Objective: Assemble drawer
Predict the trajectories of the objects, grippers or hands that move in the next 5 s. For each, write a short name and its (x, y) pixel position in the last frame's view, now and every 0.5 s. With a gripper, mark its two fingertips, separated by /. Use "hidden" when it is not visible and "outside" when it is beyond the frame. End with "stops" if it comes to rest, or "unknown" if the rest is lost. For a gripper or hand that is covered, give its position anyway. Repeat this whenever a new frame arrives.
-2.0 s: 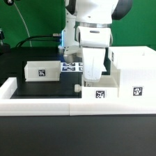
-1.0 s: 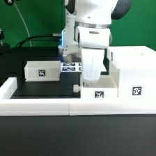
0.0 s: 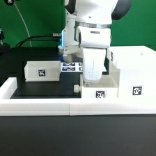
gripper: (87, 86)/(87, 86) (86, 87)/(86, 86) (88, 87)/(88, 86) (88, 87)/(88, 87) (87, 87)/(87, 87) (87, 87)/(87, 87) (87, 87)/(87, 87) (88, 90)/(87, 85) (93, 91)/(93, 83) (92, 91)/(92, 82) (85, 92)/(84, 84)

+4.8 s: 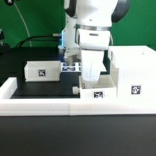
small white drawer with knob: (97, 90) (94, 90) (92, 90) (90, 90) (89, 90) (93, 88) (98, 86) (97, 87) (96, 88) (96, 88) (99, 87)
gripper: (89, 92)/(88, 84) (81, 92)/(81, 84) (83, 92)/(82, 84) (82, 90)/(82, 85) (82, 88)/(82, 87) (86, 86)/(86, 86) (92, 85)/(91, 84) (91, 85)/(91, 84) (90, 84)/(90, 84) (90, 85)/(90, 84) (93, 85)/(93, 85)

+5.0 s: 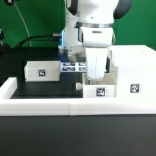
small white drawer with knob: (99, 87) (100, 87) (100, 87) (100, 88) (100, 88) (100, 88) (100, 88) (100, 88) (102, 88) (104, 88) (105, 88)
gripper: (93, 85)/(93, 85) (93, 85)/(93, 85) (95, 85)/(95, 85) (94, 86)/(94, 84) (95, 85)/(95, 78) (87, 72)/(87, 67) (64, 76)/(64, 69) (58, 90)/(58, 81) (73, 93)/(73, 84) (78, 93)/(81, 83) (77, 93)/(81, 83)

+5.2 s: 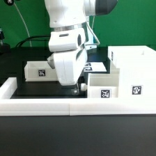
small white drawer with knob: (105, 88) (105, 88) (105, 88) (116, 88) (126, 88) (128, 87) (127, 87) stops
gripper: (76, 93)/(80, 83) (75, 93)/(74, 84) (82, 94)/(81, 85) (91, 93)/(88, 84) (105, 93)/(102, 84) (107, 93)/(103, 84) (83, 85)/(83, 78) (66, 70)/(70, 65) (65, 71)/(73, 66) (47, 66)/(66, 62) (51, 63)/(72, 60)

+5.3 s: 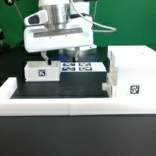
wide white drawer with knob: (43, 71) (43, 71) (43, 71) (42, 71) (42, 71) (49, 67) (58, 61) (61, 61) (64, 63) (72, 65) (80, 67)
gripper: (51, 64)/(72, 62) (47, 70)/(67, 68) (50, 72)/(66, 71) (57, 72)/(59, 72) (57, 72)/(58, 72) (62, 68)/(63, 68) (74, 57)/(76, 56) (73, 59)/(74, 59) (74, 62)/(75, 62) (74, 63)/(75, 63) (77, 65)/(77, 65)

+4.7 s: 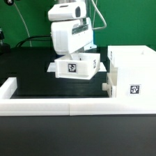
wide white drawer with knob: (77, 66) (81, 68) (89, 69) (93, 70) (93, 71) (95, 70) (96, 70) (97, 71) (99, 72) (100, 72) (102, 72)
gripper: (77, 64)/(78, 64) (78, 67)/(78, 67) (84, 69)/(84, 68) (84, 69)/(84, 68) (84, 69)/(84, 68) (84, 68)/(84, 68) (85, 68)/(85, 68) (86, 69)/(86, 69) (88, 69)/(88, 69) (88, 69)/(88, 69) (91, 69)/(91, 69)

